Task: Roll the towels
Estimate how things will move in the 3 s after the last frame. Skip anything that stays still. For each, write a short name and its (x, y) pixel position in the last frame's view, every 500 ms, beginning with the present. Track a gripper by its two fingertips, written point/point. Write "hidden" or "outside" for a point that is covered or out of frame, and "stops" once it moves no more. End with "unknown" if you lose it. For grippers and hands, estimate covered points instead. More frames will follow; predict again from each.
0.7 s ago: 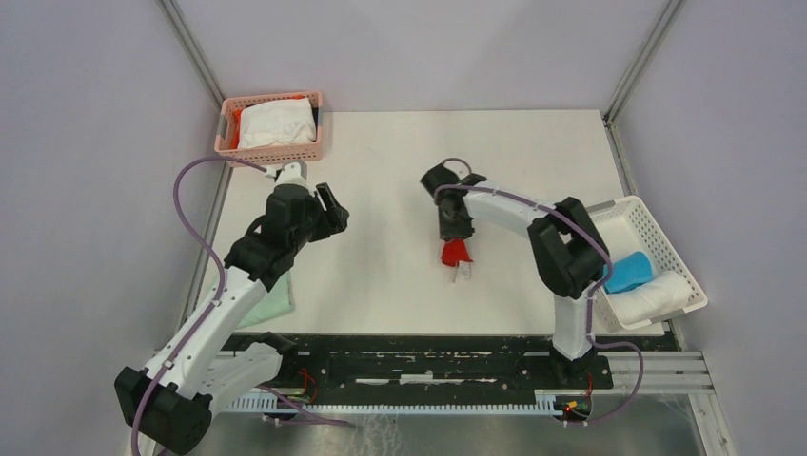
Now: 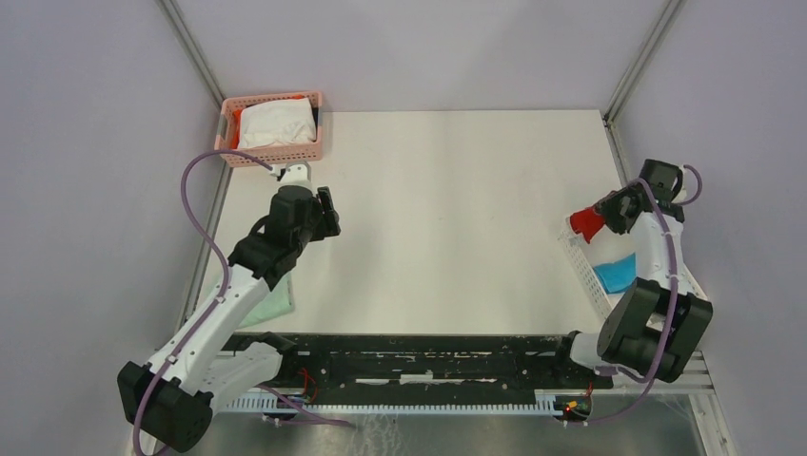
red rolled towel: (595, 220) (601, 240) (607, 253) stops
robot's left gripper: (312, 219)/(336, 215) (313, 221)/(338, 218) (314, 222)/(339, 219) (315, 222)/(339, 219) (315, 222)/(339, 219) (299, 212)/(330, 207) (265, 217)/(301, 208)
robot's right gripper: (597, 208)/(602, 217) (600, 232)/(605, 241) (604, 253)/(610, 261) (604, 252)/(614, 265) (606, 241)/(622, 261) (604, 203)/(627, 232) (562, 200)/(597, 215)

